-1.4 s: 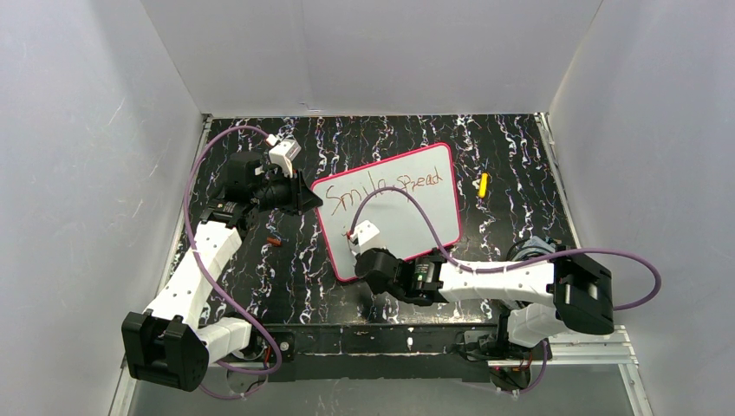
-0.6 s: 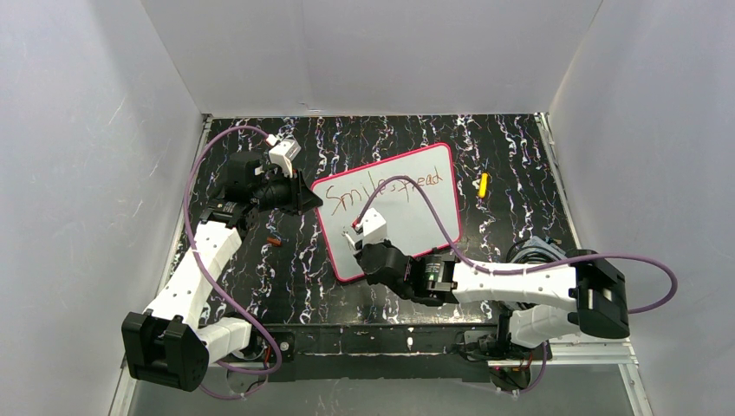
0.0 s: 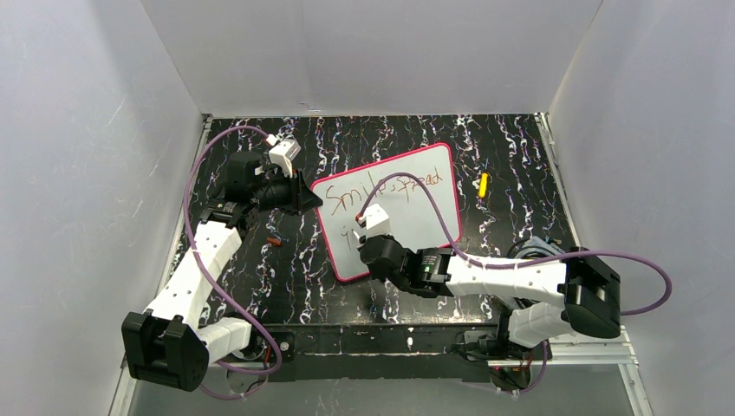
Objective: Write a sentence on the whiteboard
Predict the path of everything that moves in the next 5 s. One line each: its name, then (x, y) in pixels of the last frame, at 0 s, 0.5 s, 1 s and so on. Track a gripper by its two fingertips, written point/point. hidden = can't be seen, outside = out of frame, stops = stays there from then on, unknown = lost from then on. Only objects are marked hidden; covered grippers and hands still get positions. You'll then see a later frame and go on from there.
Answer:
white marker pen: (363, 242) (364, 243) (366, 243) (365, 243) (363, 241) (365, 240) (370, 238) (375, 237) (376, 240) (373, 246) (368, 258)
robot's right gripper: (367, 254)/(369, 254) (367, 260)/(369, 259) (374, 260)/(375, 259) (373, 256)/(374, 255) (366, 251)/(368, 250) (370, 246)/(371, 245) (374, 253)/(376, 252) (381, 248)/(383, 247) (383, 247)/(385, 246) (378, 261)/(379, 260) (373, 273)/(374, 272)

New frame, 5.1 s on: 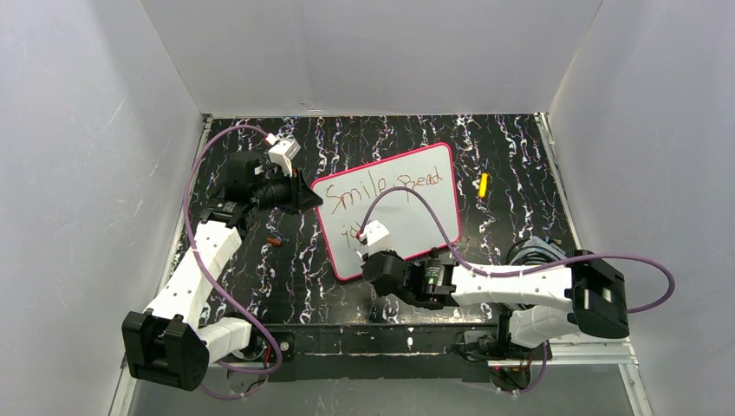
white marker pen: (366, 261) (361, 259) (355, 257) (355, 257) (355, 258) (353, 259) (364, 254) (375, 250) (385, 246) (395, 230) (404, 215)
robot's left gripper: (319, 199)/(322, 199) (319, 199)/(322, 199) (319, 199)/(322, 200) (319, 199)/(322, 200) (319, 199)/(322, 200) (319, 199)/(322, 200) (319, 199)/(322, 200) (319, 199)/(322, 199) (319, 198)/(322, 199) (311, 196)/(323, 199) (283, 197)/(311, 199)
robot's right gripper: (372, 273)/(373, 272) (369, 272)/(371, 271) (364, 272)/(366, 271) (366, 274)/(367, 273) (364, 276)/(366, 275) (360, 270)/(361, 269) (384, 263)/(385, 263) (390, 260)/(392, 259) (390, 260)/(392, 259) (401, 240)/(402, 239) (405, 227)/(406, 226)

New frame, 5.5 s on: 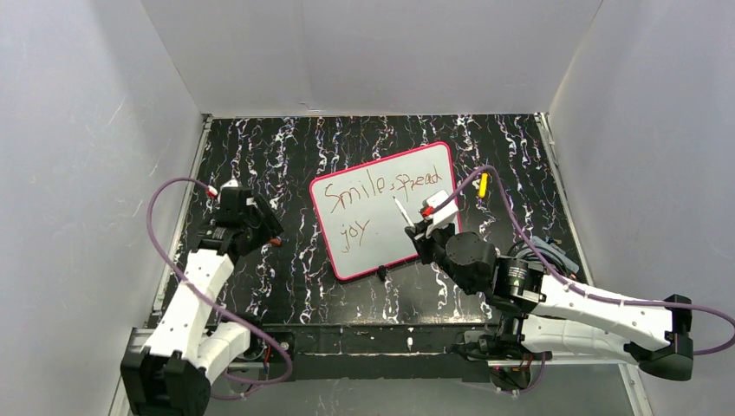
white marker pen: (405, 215) (413, 219) (412, 222) (409, 225) (410, 226) (414, 225) (416, 226) (406, 234) (375, 253) (343, 263) (336, 257)
red-brown marker cap: (273, 241) hidden hidden hidden hidden (277, 238) (276, 239) (276, 230) (283, 218) (299, 223) (309, 231)
robot's left gripper: (259, 240)/(279, 227) (264, 252)/(275, 242) (266, 246)/(273, 239) (263, 241)/(271, 231) (266, 244)/(273, 234) (270, 235)/(273, 232) (270, 238)/(275, 235) (273, 225)/(274, 223) (282, 211)/(283, 210) (298, 212)/(299, 211) (307, 224)/(307, 223)
robot's right gripper: (408, 226)/(410, 225) (414, 231)/(415, 230) (414, 233)/(416, 232) (410, 236)/(411, 235) (411, 236)/(413, 234) (416, 236)/(417, 235) (418, 237)/(420, 236) (413, 243)/(415, 242) (376, 262)/(377, 261) (343, 276)/(344, 275) (340, 266)/(341, 265)

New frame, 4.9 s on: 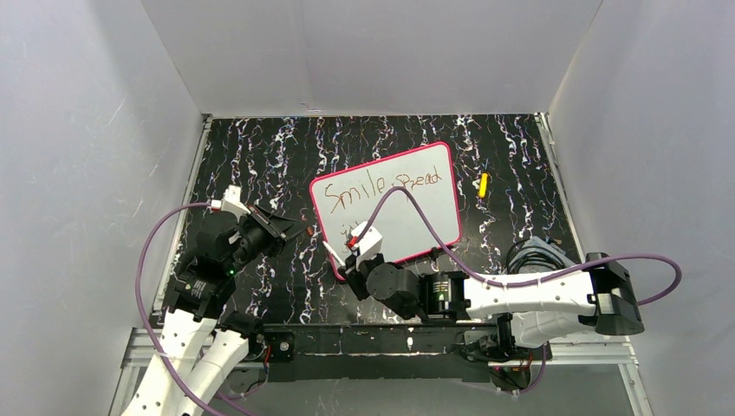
white marker pen: (336, 257) (334, 257) (331, 256) (329, 256) (328, 255) (326, 253) (320, 247) (308, 231) (304, 227) stops
red-brown marker cap: (309, 231) (311, 233) (313, 235) (313, 236) (313, 236) (312, 235) (307, 229) (297, 214) (291, 209) stops
robot's left gripper: (306, 223)/(307, 222) (308, 225)/(308, 224) (308, 225)/(309, 224) (309, 227)/(310, 226) (309, 227)/(310, 226) (309, 227)/(310, 226) (306, 224)/(306, 223) (298, 215)/(299, 214) (294, 211)/(295, 210) stops
robot's right gripper: (340, 267)/(342, 266) (335, 268)/(337, 266) (335, 268)/(336, 267) (334, 268)/(335, 266) (333, 266)/(335, 265) (330, 265)/(332, 264) (323, 252)/(324, 251) (313, 241)/(314, 240) (309, 235)/(311, 234) stops

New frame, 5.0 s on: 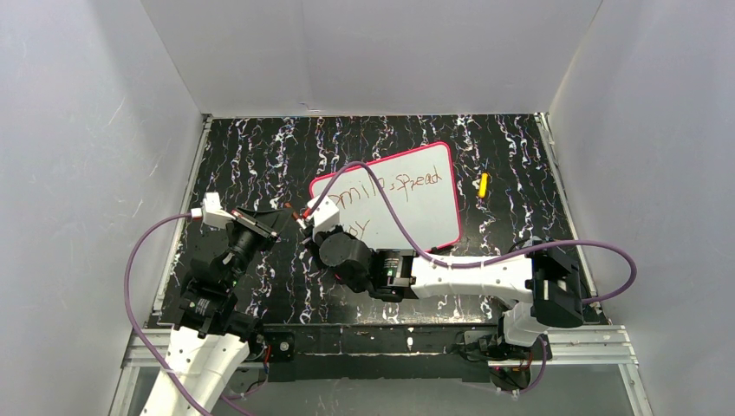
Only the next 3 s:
white marker pen: (302, 225) (301, 216) (347, 175) (387, 157) hidden (483, 238) (485, 236)
red-brown marker cap: (289, 208) (288, 200) (341, 156) (382, 138) hidden hidden (488, 216)
robot's left gripper: (293, 210)/(293, 209) (295, 210)/(297, 207) (299, 214)/(317, 205) (260, 184)/(292, 174) (241, 203)/(275, 193) (236, 201)/(271, 191) (225, 198)/(262, 190)
robot's right gripper: (308, 232)/(309, 231) (305, 225)/(306, 223) (333, 190)/(335, 189) (474, 157)/(476, 157) (494, 224)/(496, 225) (481, 217)/(505, 228) (489, 184)/(520, 190)

